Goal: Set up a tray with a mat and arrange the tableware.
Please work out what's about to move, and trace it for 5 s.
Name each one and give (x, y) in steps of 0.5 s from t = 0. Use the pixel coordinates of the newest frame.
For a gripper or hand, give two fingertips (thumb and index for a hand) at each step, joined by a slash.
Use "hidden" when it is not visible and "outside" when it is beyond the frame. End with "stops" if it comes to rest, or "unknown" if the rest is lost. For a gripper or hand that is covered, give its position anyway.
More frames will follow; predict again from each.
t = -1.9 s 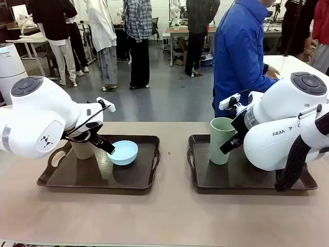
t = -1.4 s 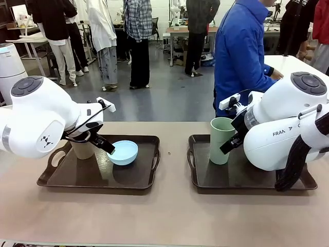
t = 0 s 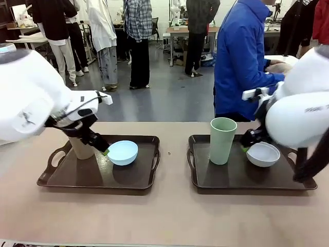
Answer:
beige cloth mat: (280, 70) (278, 81) (271, 82) (253, 87) (232, 93) (232, 98) (235, 102) (237, 105) (235, 105) (232, 104) (230, 103)
hand on the left: (288, 72)/(293, 77) (279, 77)/(283, 83) (268, 79)/(270, 84) (246, 83)/(247, 90) (222, 88)/(221, 96) (215, 91)/(212, 100) (217, 95)/(214, 104) (217, 98)/(214, 106) (215, 97)/(212, 105) (212, 96)/(210, 104) (210, 95)/(208, 103)
hand on the right: (280, 63)/(285, 66) (268, 72)/(273, 73) (267, 74)/(274, 77) (253, 77)/(258, 81) (239, 81)/(242, 86) (243, 87)/(249, 92) (248, 93)/(254, 98) (252, 97)/(258, 103) (250, 97)/(256, 102) (247, 95)/(252, 101) (244, 94)/(250, 99)
robot's left gripper: (105, 153)/(88, 142) (84, 131)/(64, 134) (60, 101)/(53, 120) (24, 112)/(21, 134) (29, 121)/(20, 141) (29, 121)/(18, 140) (30, 121)/(19, 140) (30, 121)/(19, 140) (30, 121)/(19, 140) (35, 117)/(23, 134) (53, 90)/(38, 97)
robot's right gripper: (268, 142)/(245, 149) (312, 139)/(281, 138) (327, 140)/(311, 122) outside outside outside outside outside outside outside outside

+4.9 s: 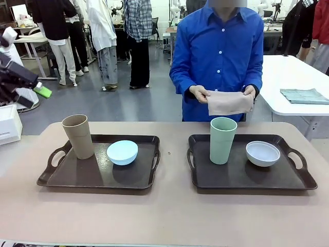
beige cloth mat: (230, 103) (229, 104) (229, 104) (228, 104) (226, 104) (225, 100) (225, 104) stops
hand on the left: (210, 95)/(208, 102) (211, 94)/(209, 103) (212, 94)/(210, 103) (211, 94)/(209, 103) (209, 97)/(206, 106) (209, 102)/(209, 113) (221, 89)/(222, 96) (232, 77)/(225, 89) (229, 78)/(225, 87) (226, 80)/(224, 85) (227, 82)/(225, 87)
hand on the right: (245, 94)/(250, 99) (243, 94)/(248, 100) (242, 94)/(247, 100) (242, 95)/(247, 100) (240, 92)/(246, 97) (239, 85)/(245, 91) (235, 86)/(240, 92) (228, 82)/(231, 88) (227, 79)/(230, 86) (226, 77)/(230, 84) (228, 80)/(231, 87)
robot's left gripper: (49, 95)/(33, 105) (75, 74)/(61, 72) (125, 85)/(114, 73) (124, 84)/(114, 72) (145, 77)/(141, 63) (169, 98)/(175, 85) (184, 109)/(188, 98) (183, 112)/(187, 100) (198, 126)/(197, 113) (198, 138)/(197, 122) (204, 143)/(202, 128)
robot's right gripper: outside outside outside/(304, 133) outside/(305, 131) (310, 132)/(281, 125) (300, 131)/(275, 133) (290, 132)/(267, 132) (290, 137)/(267, 137) (291, 150)/(269, 149) (290, 150)/(269, 150) (287, 150)/(267, 150)

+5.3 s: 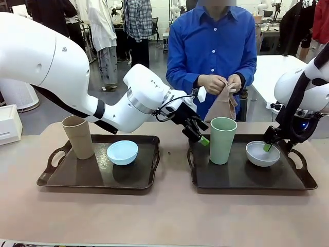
green cup: (222, 140) (222, 140) (223, 140) (224, 141) (224, 140) (223, 137) (224, 126) (217, 103) (214, 97) stops
pale grey bowl: (263, 154) (263, 154) (263, 154) (262, 153) (261, 151) (260, 149) (259, 145) (282, 119) (293, 110) stops
beige cloth mat: (223, 105) (225, 104) (231, 103) (223, 102) (218, 94) (214, 88) (216, 86) (223, 87) (229, 94) (237, 116) (246, 143)
hand on the left: (227, 82)/(225, 87) (220, 79)/(218, 85) (210, 80)/(208, 85) (205, 73)/(203, 77) (214, 64)/(211, 68) (221, 56)/(218, 60) (221, 55)/(216, 59) (201, 59)/(196, 64) (186, 69)/(184, 74) (188, 103)/(186, 109) (196, 138)/(196, 144)
hand on the right: (228, 82)/(231, 90) (232, 85)/(234, 92) (245, 85)/(249, 92) (251, 94)/(256, 98) (237, 76)/(239, 83) (226, 62)/(225, 70) (225, 61)/(224, 66) (255, 57)/(251, 62) (278, 61)/(273, 66) (294, 100)/(291, 105) (315, 137)/(311, 142)
robot's left gripper: (207, 143)/(206, 129) (211, 145)/(211, 132) (216, 148)/(217, 135) (224, 151)/(225, 145) (223, 149)/(224, 142) (221, 150)/(222, 138) (222, 137)/(222, 126) (217, 113)/(216, 99) (212, 113)/(211, 98) stops
robot's right gripper: (287, 151)/(267, 150) (278, 152)/(265, 152) (277, 153)/(264, 153) (271, 154)/(270, 154) (272, 155)/(269, 155) (270, 152)/(269, 152) (269, 147)/(268, 147) (295, 119)/(293, 119) (302, 116)/(300, 116) (305, 112)/(303, 112) (304, 112)/(302, 112)

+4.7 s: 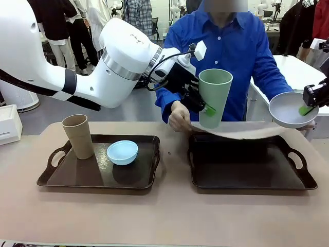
green cup: (214, 97) (214, 97) (214, 97) (214, 97) (214, 97) (214, 97) (214, 101) (213, 114) (215, 124) (218, 130) (221, 135)
pale grey bowl: (294, 110) (294, 110) (294, 110) (294, 110) (294, 110) (294, 110) (291, 115) (280, 132) (270, 134) (266, 137) (265, 143)
beige cloth mat: (242, 130) (249, 152) (250, 159) (251, 166) (252, 171) stops
hand on the left: (191, 124)/(189, 130) (199, 147)/(200, 154) (196, 140)/(195, 146) (192, 132)/(189, 137) (191, 123)/(186, 127) (188, 115)/(185, 119) (179, 119)/(176, 124) (183, 118)/(179, 122) outside outside outside
hand on the right: (301, 124)/(298, 129) (325, 146)/(320, 150) (305, 139)/(304, 142) (286, 132)/(289, 135) (264, 123)/(270, 125) (242, 115)/(245, 118) (239, 119)/(243, 123) (244, 119)/(247, 122) (239, 119)/(243, 122) (230, 111)/(233, 116) (232, 105)/(234, 110)
robot's left gripper: (213, 112)/(212, 98) (213, 112)/(212, 98) (213, 112)/(212, 98) (213, 112)/(212, 98) (213, 112)/(212, 98) (213, 112)/(212, 98) (213, 113)/(212, 98) (213, 127)/(213, 113) (215, 137)/(214, 124) (218, 141)/(217, 128) (220, 148)/(220, 134)
robot's right gripper: (304, 112)/(302, 112) (304, 112)/(302, 112) (304, 112)/(302, 112) (304, 112)/(302, 112) (304, 112)/(302, 112) (304, 112)/(302, 112) (304, 113)/(302, 113) (291, 135)/(289, 135) (279, 138)/(277, 138) (275, 141)/(274, 141) (274, 147)/(273, 147)

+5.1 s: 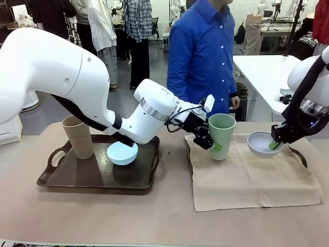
pale grey bowl: (265, 144) (264, 149) (265, 150) stops
teal cloth mat: (305, 96) (305, 96) (305, 96) hidden hidden (300, 73) (272, 62) (263, 73) (259, 78) (239, 84) (213, 82)
hand on the left: outside (233, 109)/(232, 114) (273, 97)/(270, 101) (288, 91)/(288, 95) (303, 85)/(306, 89) (300, 59)/(303, 64) (281, 53)/(282, 59) (264, 68)/(265, 75) (254, 72)/(253, 78) (232, 77)/(230, 82) (204, 76)/(202, 81)
hand on the right: (232, 104)/(235, 109) (243, 96)/(245, 100) outside outside outside (299, 55)/(301, 50) (272, 57)/(278, 56) (255, 67)/(260, 67) (254, 70)/(261, 72) (241, 76)/(245, 80) (218, 75)/(222, 79)
robot's left gripper: (220, 148)/(220, 134) (220, 147)/(220, 134) (218, 151)/(219, 136) (216, 151)/(217, 135) (205, 155)/(204, 141) (183, 148)/(178, 136) (167, 131)/(154, 121) (164, 103)/(146, 93) (164, 105)/(146, 95) (164, 105)/(146, 95) (156, 103)/(137, 96)
robot's right gripper: (274, 148)/(272, 148) (273, 152)/(272, 152) (276, 154)/(272, 153) (284, 153)/(268, 151) (299, 147)/(279, 146) (320, 144)/(296, 146) outside/(309, 135) outside/(316, 119) outside/(316, 118) outside/(316, 118) outside/(320, 120)

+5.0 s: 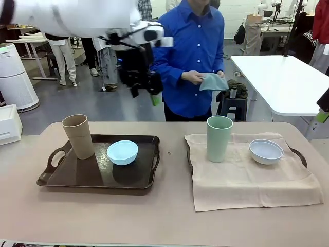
teal cloth mat: (213, 82) (193, 83) (176, 81) (159, 80) (144, 80) (132, 83) (130, 90) (128, 94) (121, 98) (114, 101) (112, 103)
hand on the left: (204, 76)/(202, 81) (182, 75)/(178, 83) (168, 73)/(164, 79) (153, 71)/(149, 75) (138, 71)/(135, 74) (124, 74)/(119, 76) (119, 81)/(114, 84) (116, 85)/(110, 88) (107, 89)/(101, 93) (98, 94)/(91, 99) (96, 95)/(89, 100)
hand on the right: (218, 75)/(222, 79) (203, 77)/(207, 82) (185, 76)/(189, 82) (167, 76)/(170, 83) (152, 76)/(155, 84) (141, 78)/(145, 86) (141, 83)/(147, 93) (140, 87)/(147, 96) (134, 89)/(141, 98) (129, 92)/(135, 101) (126, 93)/(134, 102)
robot's left gripper: (156, 103)/(137, 96) (99, 105)/(78, 104) (56, 95)/(36, 100) (37, 89)/(27, 104) (37, 89)/(26, 104) (10, 100)/(4, 125) outside (12, 85)/(5, 110) (16, 94)/(6, 117) stops
robot's right gripper: outside/(320, 120) outside/(323, 117) outside outside outside outside outside outside outside stops

